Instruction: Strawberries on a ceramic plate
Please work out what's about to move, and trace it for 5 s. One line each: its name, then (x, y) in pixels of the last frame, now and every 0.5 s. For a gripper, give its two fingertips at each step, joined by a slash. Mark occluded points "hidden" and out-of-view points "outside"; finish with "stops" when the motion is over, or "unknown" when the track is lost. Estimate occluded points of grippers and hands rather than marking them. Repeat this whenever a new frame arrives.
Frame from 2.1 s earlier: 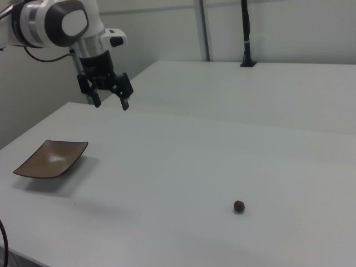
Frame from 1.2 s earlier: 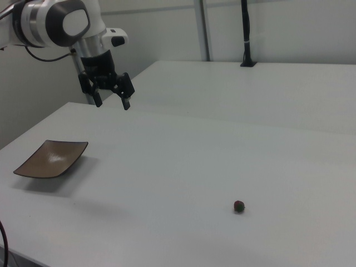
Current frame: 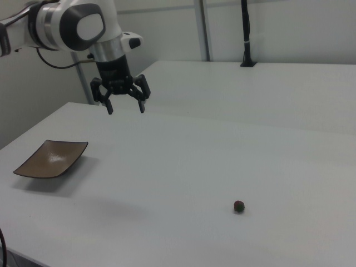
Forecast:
small red and green strawberry: (239, 206) (239, 206) (239, 206) (239, 206) (239, 206) (239, 206) (240, 206) (237, 191) (202, 166) (161, 139) (122, 117)
gripper: (142, 112)/(113, 113) (187, 125)/(157, 125) (224, 147)/(193, 147) (245, 171)/(214, 170) (254, 198)/(224, 195) (254, 208)/(229, 206) (247, 209)/(237, 209) (246, 198)/(236, 198) (222, 161)/(211, 161) (172, 133)/(161, 133) (127, 118)/(117, 118)

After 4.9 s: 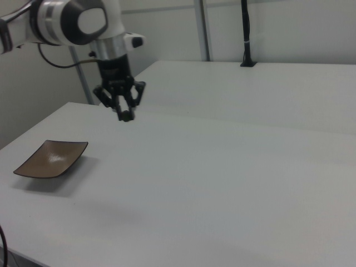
small red and green strawberry: (126, 116) (100, 123) (74, 129) (56, 137) (53, 149) (51, 158) (49, 162) stops
gripper: (133, 119)/(123, 120) (97, 119)/(88, 119) (73, 130)/(65, 130) (58, 139)/(51, 138) (55, 149)/(49, 148) (56, 160)/(50, 159) (58, 162)/(44, 159) (55, 146)/(36, 141) (65, 119)/(47, 115) (95, 109)/(74, 105) (128, 113)/(102, 111)

